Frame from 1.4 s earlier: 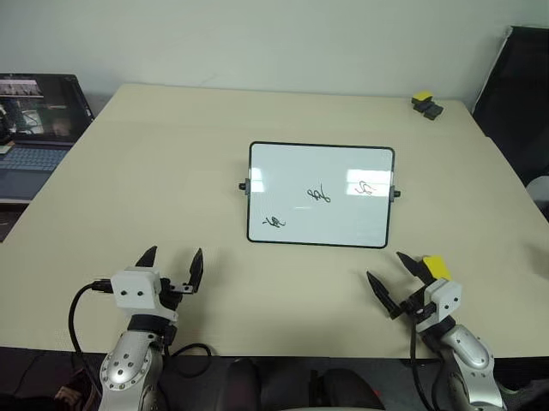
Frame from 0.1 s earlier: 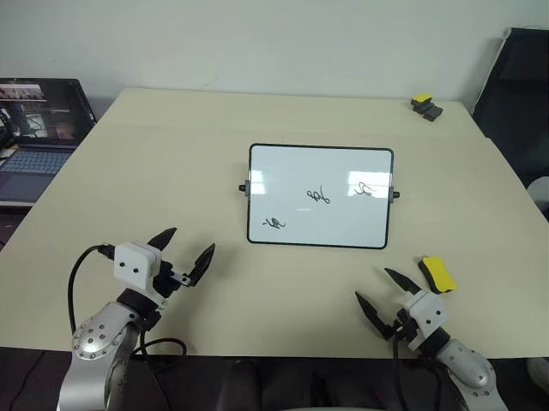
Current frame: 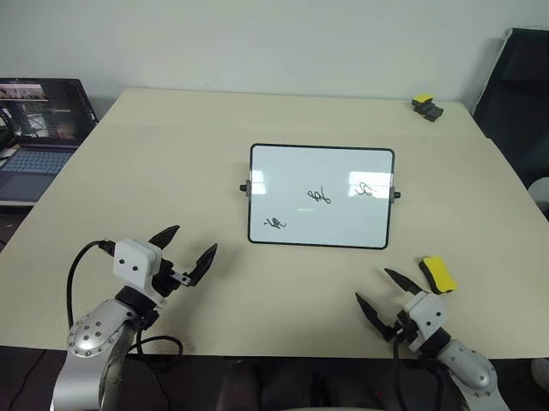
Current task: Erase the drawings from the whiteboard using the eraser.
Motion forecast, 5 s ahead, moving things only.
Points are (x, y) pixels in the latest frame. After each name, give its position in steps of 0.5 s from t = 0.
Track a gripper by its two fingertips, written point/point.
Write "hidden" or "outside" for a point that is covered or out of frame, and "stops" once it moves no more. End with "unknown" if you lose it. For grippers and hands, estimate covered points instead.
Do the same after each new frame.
left gripper: (179, 225)/(217, 243) (211, 225)/(237, 254) (243, 225)/(257, 265) (270, 227)/(274, 276) (274, 233)/(279, 281) (275, 232)/(280, 280) (275, 230)/(281, 277) stops
right gripper: (355, 292)/(384, 268) (371, 278)/(403, 259) (387, 263)/(422, 251) (403, 258)/(439, 249) (414, 265)/(449, 258) (415, 258)/(451, 249) (417, 259)/(446, 253) (415, 258)/(444, 251) (415, 259)/(437, 252) (411, 260)/(431, 253) (407, 261)/(431, 254)

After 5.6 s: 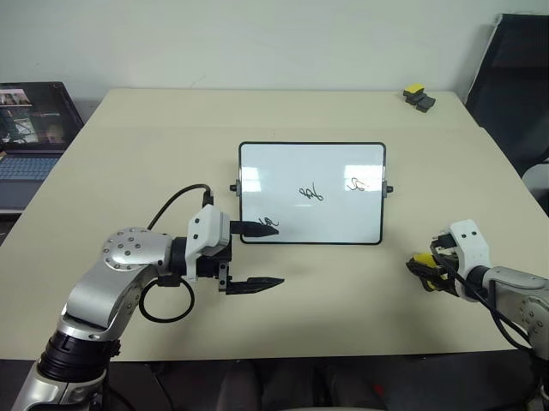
yellow and black eraser: (428, 271) (428, 271) (428, 271) (393, 236) (343, 206) (290, 208) (267, 222) (263, 221) (270, 221) (271, 227) (272, 232)
left gripper: (279, 231)/(285, 279) (279, 231)/(285, 279) (279, 231)/(285, 279) (238, 207)/(259, 245) (207, 212)/(233, 245) (197, 227)/(220, 260) (195, 240)/(216, 273) (197, 240)/(218, 273) stops
right gripper: (406, 263)/(430, 255) (410, 261)/(431, 255) (411, 261)/(431, 254) (376, 225)/(396, 216) (323, 201)/(342, 187) (276, 209)/(291, 192) (259, 226)/(271, 210) (257, 227)/(266, 209) (263, 227)/(271, 208) (264, 232)/(273, 215) (265, 238)/(275, 221)

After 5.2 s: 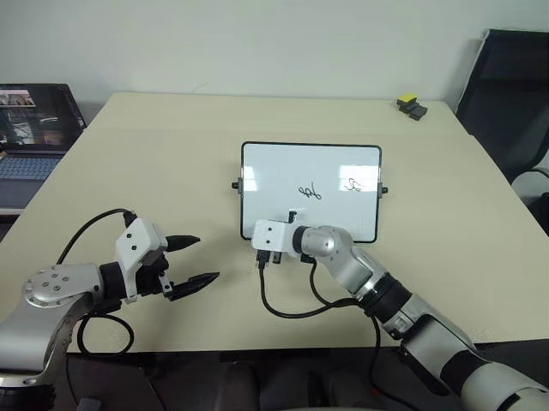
yellow and black eraser: (272, 235) (268, 226) (262, 218) (253, 213) (257, 211) (261, 200) (297, 201) (363, 225) (369, 221) (351, 199) (332, 177)
left gripper: (201, 239)/(220, 273) (202, 239)/(221, 273) (204, 238)/(222, 272) (204, 238)/(222, 272) (204, 239)/(222, 272) (205, 235)/(224, 268) (210, 223)/(229, 258) (214, 210)/(234, 245) (216, 208)/(238, 240) (226, 201)/(246, 235) (236, 195)/(255, 231)
right gripper: (265, 240)/(275, 223) (261, 231)/(272, 214) (254, 223)/(266, 206) (243, 215)/(256, 199) (247, 214)/(260, 198) (247, 202)/(262, 186) (278, 199)/(295, 183) (343, 217)/(362, 206) (351, 211)/(371, 203) (335, 192)/(353, 182) (318, 173)/(334, 160)

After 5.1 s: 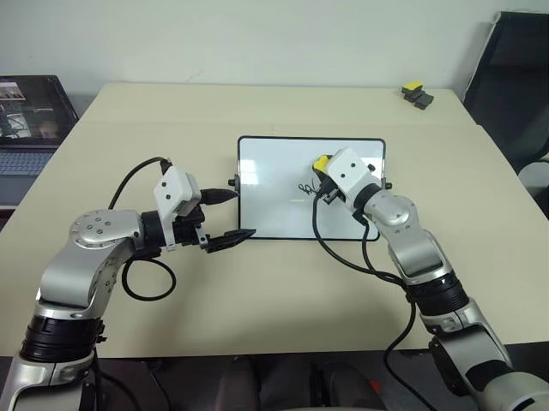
yellow and black eraser: (329, 172) (317, 182) (307, 191) (305, 181) (293, 180) (295, 160) (287, 184) (308, 190) (359, 212) (393, 222) (386, 183)
left gripper: (238, 193)/(256, 230) (238, 197)/(255, 233) (232, 203)/(249, 237) (230, 207)/(247, 240) (231, 208)/(248, 242) (230, 210)/(247, 243) (230, 208)/(247, 241) (236, 201)/(254, 235) (244, 197)/(262, 231) (248, 195)/(267, 229) (253, 196)/(272, 229)
right gripper: (315, 170)/(330, 156) (303, 180)/(318, 166) (293, 190)/(308, 176) (292, 180)/(306, 166) (279, 179)/(294, 164) (282, 159)/(297, 144) (274, 183)/(288, 168) (290, 186)/(307, 172) (340, 204)/(359, 193) (376, 212)/(394, 203) (371, 174)/(390, 166)

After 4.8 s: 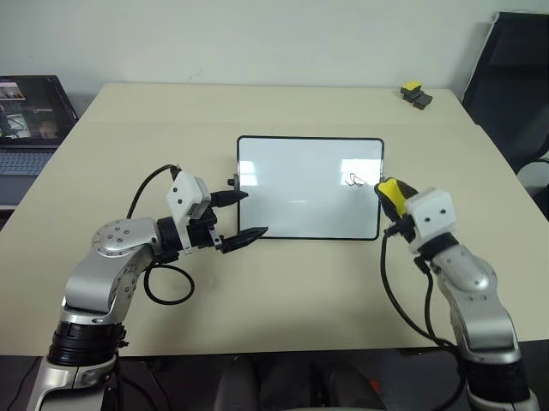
yellow and black eraser: (393, 198) (376, 160) (354, 171) (331, 191) (333, 183) (353, 161) (357, 161) (355, 165) (326, 184) (331, 172) (335, 168)
left gripper: (249, 194)/(269, 228) (258, 198)/(277, 232) (262, 193)/(282, 228) (266, 192)/(285, 227) (265, 192)/(283, 228) (263, 194)/(282, 229) (263, 194)/(282, 228) (263, 193)/(282, 228) (263, 193)/(282, 228) (260, 194)/(278, 228) (259, 195)/(277, 229)
right gripper: (377, 188)/(395, 180) (362, 153)/(381, 145) (340, 166)/(357, 155) (317, 187)/(333, 176) (319, 179)/(335, 168) (339, 156)/(356, 145) (343, 155)/(360, 145) (340, 159)/(358, 149) (311, 179)/(327, 168) (316, 167)/(334, 156) (321, 164)/(338, 153)

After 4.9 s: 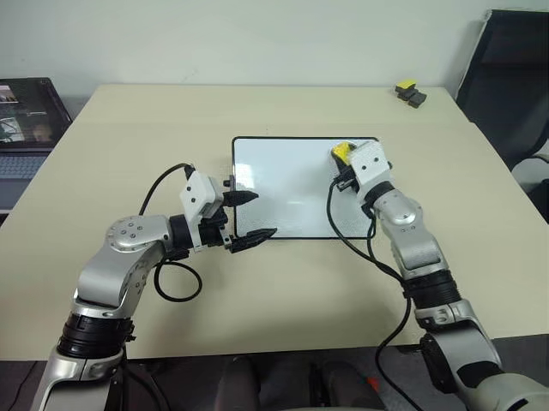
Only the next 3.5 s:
yellow and black eraser: (347, 159) (302, 191) (329, 185) (401, 216) (432, 257) (439, 263) hidden (439, 263)
left gripper: (259, 195)/(277, 229) (259, 195)/(277, 228) (264, 196)/(283, 231) (290, 207)/(303, 248) (304, 212)/(315, 256) (302, 217)/(313, 259) (241, 180)/(271, 205) (155, 235)/(201, 240)
right gripper: (333, 155)/(350, 144) (288, 187)/(304, 176) (312, 179)/(330, 169) (385, 210)/(404, 200) (415, 248)/(438, 239) (415, 253)/(448, 242) (359, 212)/(397, 199) (359, 264)/(396, 249)

